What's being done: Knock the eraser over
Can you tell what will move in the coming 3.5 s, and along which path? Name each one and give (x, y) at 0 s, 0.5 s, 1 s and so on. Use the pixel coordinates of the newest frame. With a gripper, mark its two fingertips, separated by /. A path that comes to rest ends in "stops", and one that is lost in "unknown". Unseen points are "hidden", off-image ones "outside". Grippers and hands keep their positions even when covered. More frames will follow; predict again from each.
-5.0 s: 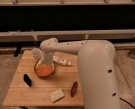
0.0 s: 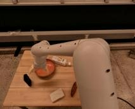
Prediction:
robot's right gripper: (30, 75)/(46, 73) (29, 75)/(45, 74) (29, 76)/(45, 74) (29, 76)/(45, 75) (28, 77)/(45, 75) (28, 77)/(45, 75) (31, 78)/(46, 76) (30, 80)/(45, 76)

